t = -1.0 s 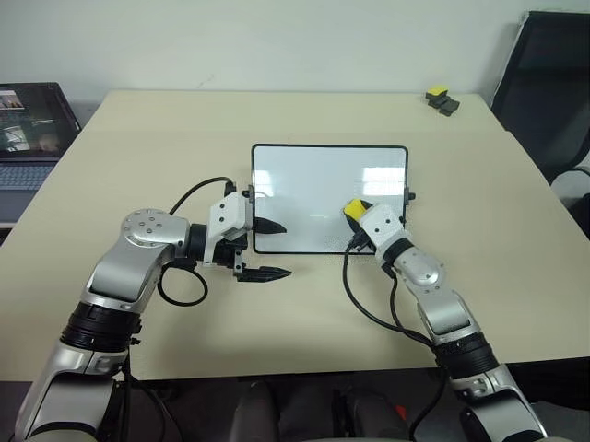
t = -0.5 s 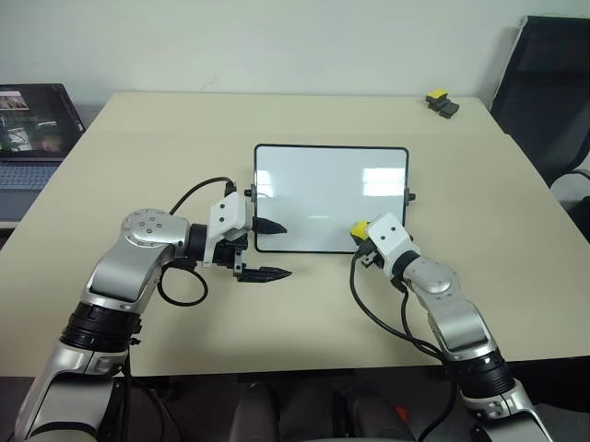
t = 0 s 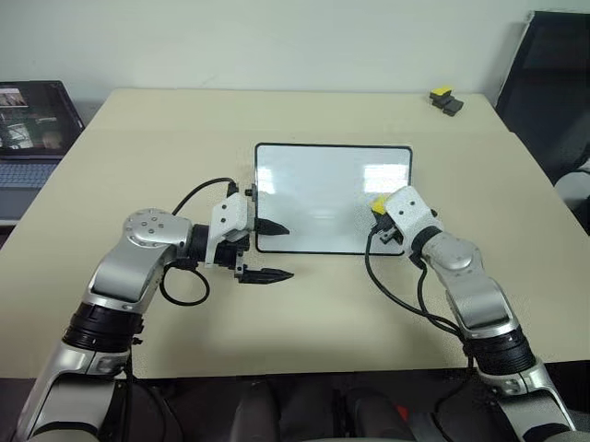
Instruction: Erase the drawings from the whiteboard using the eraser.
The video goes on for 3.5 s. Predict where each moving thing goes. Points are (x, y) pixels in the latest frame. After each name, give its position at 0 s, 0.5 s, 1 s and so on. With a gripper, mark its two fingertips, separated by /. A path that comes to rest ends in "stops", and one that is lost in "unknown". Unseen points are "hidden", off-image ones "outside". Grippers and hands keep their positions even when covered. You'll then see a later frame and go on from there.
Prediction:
yellow and black eraser: (383, 208) (385, 225) (367, 213) (347, 202) (372, 209) (466, 265) (459, 277) (460, 281)
left gripper: (290, 232)/(294, 274) (295, 236)/(299, 278) (294, 237)/(297, 279) (292, 238)/(296, 279) (297, 238)/(301, 282) (313, 239)/(315, 286) (312, 242)/(314, 289) (283, 216)/(299, 257)
right gripper: (371, 208)/(386, 197) (373, 224)/(389, 214) (353, 212)/(370, 202) (334, 202)/(352, 190) (356, 208)/(375, 197) (449, 263)/(468, 254) (441, 270)/(460, 261) (419, 230)/(462, 217)

